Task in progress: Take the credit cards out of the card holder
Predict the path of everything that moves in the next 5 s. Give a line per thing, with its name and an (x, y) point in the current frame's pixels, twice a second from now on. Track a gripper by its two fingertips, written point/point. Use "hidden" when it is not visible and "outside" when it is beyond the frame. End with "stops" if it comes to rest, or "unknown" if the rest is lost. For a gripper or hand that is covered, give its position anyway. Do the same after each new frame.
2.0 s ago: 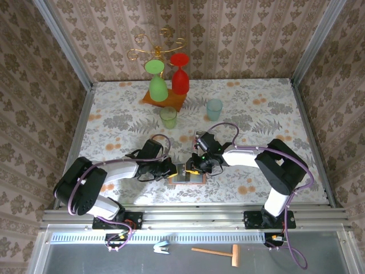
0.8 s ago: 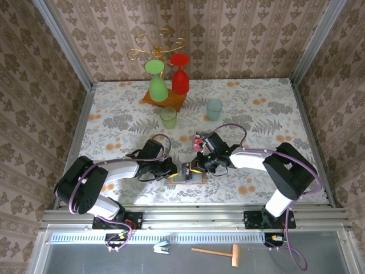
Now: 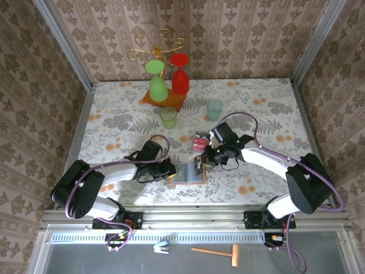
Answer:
black credit card: (198, 166) (203, 153) (204, 144) (206, 134) (206, 132) (206, 135) stops
robot's left gripper: (176, 173)/(176, 173) (171, 170)/(173, 169) (167, 168)/(170, 167) (166, 165)/(168, 163) (165, 163)/(168, 161) stops
robot's right gripper: (202, 162)/(202, 162) (205, 150)/(205, 150) (208, 138)/(208, 138) (208, 129)/(208, 129) (206, 129)/(206, 129) (205, 134)/(206, 131) (209, 134)/(212, 129) (213, 152)/(222, 144) (211, 150)/(222, 144) (215, 149)/(226, 143) (216, 148)/(226, 143)

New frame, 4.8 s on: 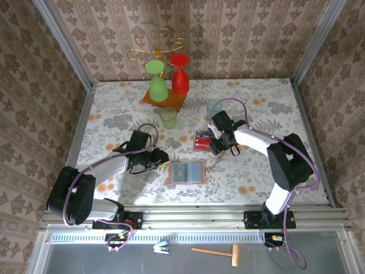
robot's left gripper: (166, 162)/(169, 160) (169, 161)/(171, 160) (170, 166)/(171, 166) (170, 173)/(170, 173) (170, 174)/(170, 174) (170, 174)/(170, 174) (170, 174)/(170, 174) (170, 174)/(170, 174) (169, 173)/(170, 173) (174, 167)/(177, 165) (175, 169)/(178, 166)
robot's right gripper: (215, 149)/(226, 143) (216, 146)/(226, 141) (202, 147)/(209, 145) (184, 163)/(188, 163) (175, 171)/(181, 172) (174, 172)/(180, 173) (177, 173)/(183, 174) (180, 172)/(186, 173) stops

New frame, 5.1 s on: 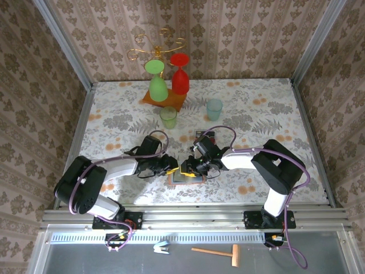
robot's left gripper: (175, 169)/(178, 167) (177, 170)/(180, 167) (176, 170)/(180, 168) (174, 171)/(179, 168) (178, 171)/(181, 169) (180, 168)/(183, 166) (189, 164)/(193, 162) (195, 170)/(200, 167) (196, 169)/(202, 167) (195, 169)/(201, 166) (181, 161)/(187, 158)
robot's right gripper: (182, 172)/(186, 173) (182, 172)/(186, 173) (183, 172)/(188, 174) (185, 174)/(189, 175) (185, 174)/(189, 175) (186, 168)/(192, 171) (199, 161)/(207, 162) (205, 166)/(210, 166) (210, 169)/(211, 169) (212, 171)/(212, 171) (213, 170)/(215, 170)

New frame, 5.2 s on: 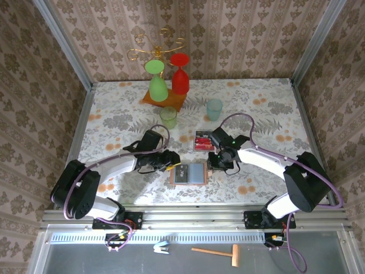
robot's left gripper: (175, 165)/(180, 162) (174, 170)/(177, 168) (173, 172)/(174, 172) (173, 174)/(173, 173) (173, 175)/(173, 175) (173, 175)/(174, 175) (173, 173)/(174, 172) (179, 169)/(179, 169) (178, 173)/(178, 173) stops
robot's right gripper: (210, 167)/(215, 167) (196, 163)/(201, 164) (184, 169)/(189, 170) (182, 170)/(186, 172) (183, 171)/(187, 173) (185, 172)/(190, 173) (185, 171)/(190, 172) (188, 170)/(192, 171) stops

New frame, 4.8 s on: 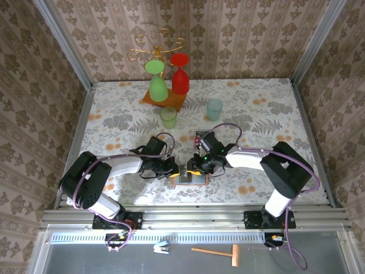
black credit card: (185, 174) (185, 174) (185, 174) (185, 174) (185, 174) (187, 173) (193, 172) (197, 170) (201, 161) (209, 149) (216, 138)
robot's left gripper: (179, 173)/(179, 173) (179, 173)/(179, 173) (179, 173)/(179, 173) (179, 173)/(179, 173) (179, 173)/(179, 173) (179, 173)/(179, 173) (178, 173)/(178, 173) (177, 173)/(178, 173) (175, 166)/(177, 166) (169, 162)/(170, 161) (166, 161)/(168, 160)
robot's right gripper: (188, 170)/(192, 171) (189, 171)/(192, 172) (189, 171)/(192, 173) (190, 171)/(193, 173) (189, 171)/(191, 173) (191, 170)/(192, 171) (197, 170)/(197, 170) (200, 169)/(200, 169) (205, 157)/(205, 157) (213, 145)/(213, 145) (218, 137)/(218, 137)

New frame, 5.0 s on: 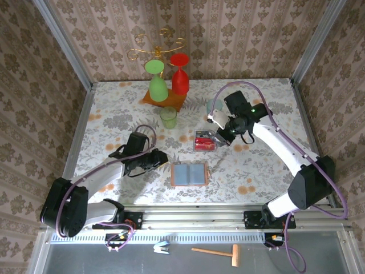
black credit card: (217, 138) (210, 132) (209, 132) (208, 133) (207, 133) (206, 130) (206, 132) (206, 134) stops
robot's left gripper: (166, 161)/(168, 160) (162, 161)/(164, 160) (159, 159)/(161, 157) (158, 159)/(160, 157) (156, 160)/(159, 159) (156, 160)/(158, 159) (156, 160)/(158, 159) (156, 161)/(158, 159) (153, 152)/(158, 149) (132, 149)/(149, 143) (110, 143)/(129, 137)
robot's right gripper: (218, 137)/(218, 137) (213, 129)/(213, 129) (206, 124)/(206, 124) (207, 129)/(207, 129) (207, 130)/(207, 130) (206, 125)/(206, 125) (206, 127)/(206, 127) (207, 134)/(207, 131) (212, 134)/(217, 120) (219, 145)/(232, 130) (233, 138)/(252, 131)

